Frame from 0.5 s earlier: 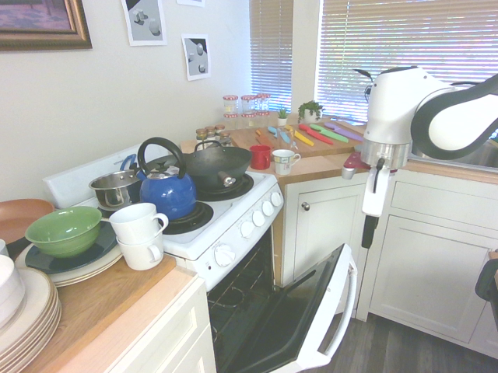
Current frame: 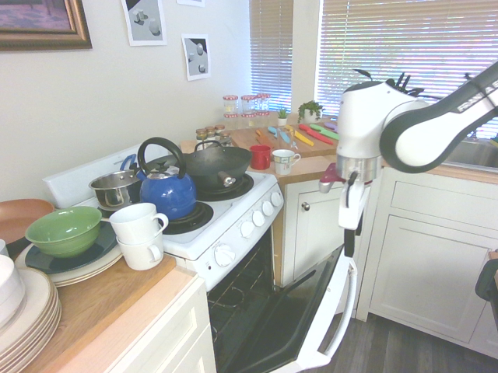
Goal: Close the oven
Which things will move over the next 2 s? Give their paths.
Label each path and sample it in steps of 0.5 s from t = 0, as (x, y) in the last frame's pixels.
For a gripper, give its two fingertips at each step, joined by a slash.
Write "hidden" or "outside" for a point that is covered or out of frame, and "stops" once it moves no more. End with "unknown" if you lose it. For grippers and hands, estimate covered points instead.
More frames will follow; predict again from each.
robot gripper: (349, 256)/(358, 235) (345, 290)/(355, 268) (356, 313)/(363, 291) (342, 320)/(351, 298) (331, 326)/(341, 304)

